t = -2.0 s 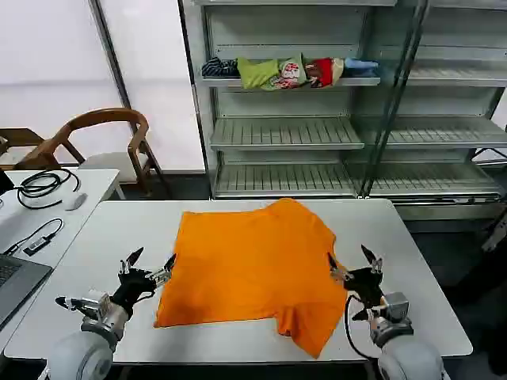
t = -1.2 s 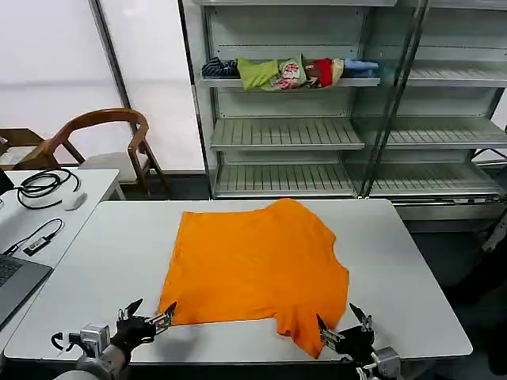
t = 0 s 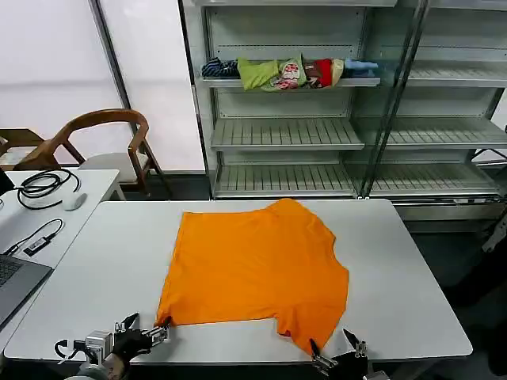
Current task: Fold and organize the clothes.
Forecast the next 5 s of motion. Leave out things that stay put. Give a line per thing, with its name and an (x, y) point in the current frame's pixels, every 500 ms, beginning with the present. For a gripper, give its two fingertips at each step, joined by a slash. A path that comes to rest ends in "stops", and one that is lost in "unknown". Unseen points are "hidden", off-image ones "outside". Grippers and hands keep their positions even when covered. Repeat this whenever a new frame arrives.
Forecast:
orange T-shirt: (258, 269) (258, 269) (257, 269) (257, 267) (257, 261) (256, 254) (256, 249) stops
robot's left gripper: (155, 318)/(155, 318) (158, 318)/(159, 318) (161, 317)/(161, 317) (163, 301)/(163, 301) (170, 281)/(171, 281) (177, 264)/(177, 264) (176, 257)/(176, 257) (175, 257)/(176, 257) (176, 255)/(177, 255) (163, 256)/(186, 257) (156, 250)/(179, 251)
robot's right gripper: (324, 336)/(324, 336) (321, 338)/(321, 338) (320, 336)/(320, 336) (322, 316)/(322, 316) (320, 285)/(320, 285) (318, 262)/(318, 262) (318, 251)/(318, 251) (318, 248)/(318, 248) (318, 242)/(318, 242) (306, 239)/(330, 234) (314, 237)/(338, 232)

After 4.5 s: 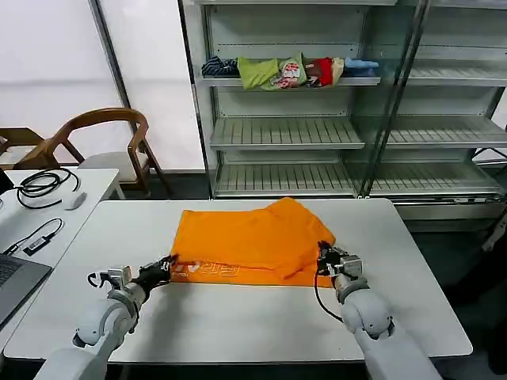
orange T-shirt: (256, 246) (256, 246) (256, 246) (256, 246) (256, 246) (256, 247) (254, 250) (250, 254) stops
robot's left gripper: (163, 256)/(186, 257) (156, 250)/(179, 251) (161, 264)/(185, 266) (171, 269)/(175, 269) (175, 273)/(176, 273) (175, 275)/(176, 275) (174, 279)/(174, 279) (174, 295)/(174, 295) (171, 292)/(172, 292) (169, 287)/(169, 287) (167, 284)/(168, 284)
robot's right gripper: (306, 239)/(330, 234) (314, 237)/(338, 232) (324, 259)/(350, 254) (335, 274)/(340, 273) (337, 277)/(337, 277) (334, 277)/(334, 277) (339, 279)/(339, 279) (346, 289)/(346, 289) (335, 280)/(361, 276) (329, 275)/(355, 270) (322, 276)/(348, 272)

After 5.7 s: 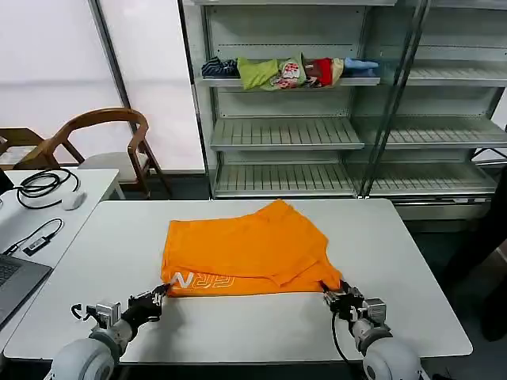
orange T-shirt: (248, 253) (249, 255) (251, 263) (252, 272) (252, 278) (253, 283) stops
robot's left gripper: (168, 285)/(169, 285) (169, 286)/(170, 286) (168, 293)/(168, 293) (165, 311)/(165, 311) (148, 319)/(175, 327) (144, 307)/(171, 315) (139, 283)/(167, 290) (152, 257)/(177, 261) (159, 244)/(182, 247) stops
robot's right gripper: (327, 279)/(327, 279) (327, 280)/(327, 280) (333, 292)/(333, 292) (338, 307)/(338, 307) (327, 317)/(355, 309) (332, 313)/(361, 305) (335, 277)/(363, 272) (310, 239)/(336, 236) (295, 224)/(318, 221) (286, 216)/(307, 213) (280, 220)/(301, 217)

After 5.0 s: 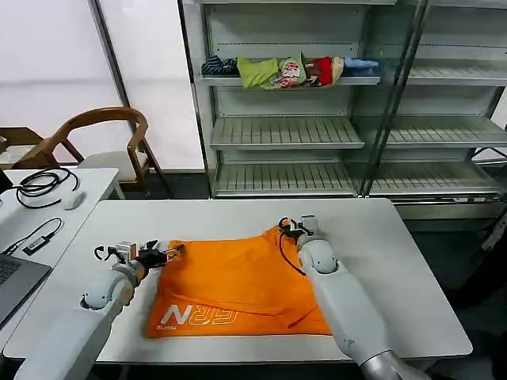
orange T-shirt: (253, 286) (253, 286) (253, 286) (253, 286) (253, 287) (253, 289) (253, 294) (253, 296) (253, 299) stops
robot's left gripper: (160, 241)/(182, 244) (171, 243)/(172, 243) (173, 244)/(174, 244) (176, 245)/(177, 245) (174, 243)/(174, 244) (172, 248)/(173, 248) (169, 258)/(170, 259) (171, 268)/(172, 268) (169, 272)/(170, 273) (171, 278)/(172, 278) (155, 281)/(179, 288)
robot's right gripper: (280, 220)/(301, 217) (289, 220)/(289, 220) (288, 221)/(288, 221) (287, 221)/(287, 221) (288, 218)/(288, 218) (295, 223)/(295, 223) (304, 238)/(304, 238) (312, 252)/(312, 252) (316, 255)/(316, 255) (317, 266)/(317, 266) (308, 274)/(333, 268)

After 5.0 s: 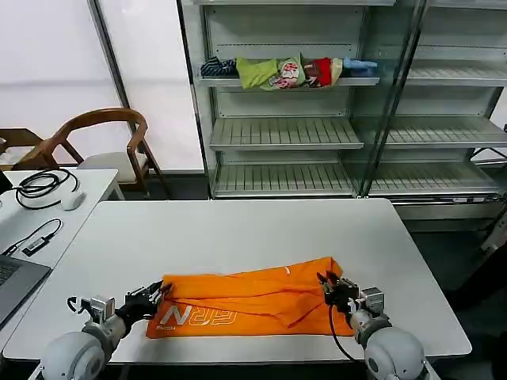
orange T-shirt: (253, 302) (253, 302) (253, 302) (253, 302) (250, 301) (233, 301) (216, 300) (201, 298) (202, 296) (219, 296) (225, 297)
robot's left gripper: (155, 281)/(179, 288) (154, 274)/(179, 278) (152, 288)/(179, 288) (150, 296)/(178, 294) (167, 299)/(168, 299) (172, 303)/(173, 303) (153, 290)/(153, 290) (106, 269)/(106, 269) (134, 258)/(135, 258) (194, 271)/(195, 271) (225, 270)/(225, 270)
robot's right gripper: (308, 274)/(333, 268) (327, 272)/(353, 266) (343, 273)/(372, 268) (347, 271)/(376, 267) (349, 272)/(378, 267) (349, 271)/(378, 267) (350, 271)/(379, 266) (348, 271)/(377, 266) (353, 272)/(382, 266) (359, 271)/(388, 267) (360, 269)/(390, 265)

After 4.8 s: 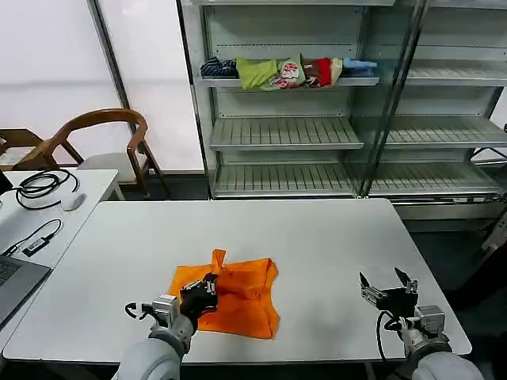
orange T-shirt: (225, 297) (226, 297) (227, 298) (227, 298) (227, 298) (227, 298) (228, 298) (228, 298) (224, 298) (202, 293) (179, 288)
robot's left gripper: (216, 272)/(216, 272) (236, 271)/(237, 271) (237, 273)/(263, 277) (247, 264)/(273, 267) (197, 254)/(223, 256) (176, 274)/(203, 274) (176, 284)/(202, 283) (189, 289)/(190, 289) (196, 294)/(197, 294) (193, 289)/(193, 289) (149, 271)/(150, 271)
robot's right gripper: (359, 269)/(389, 265) (361, 269)/(391, 264) (361, 269)/(391, 264) (361, 268)/(391, 264) (355, 263)/(385, 258) (353, 262)/(383, 257) (353, 260)/(382, 255) stops

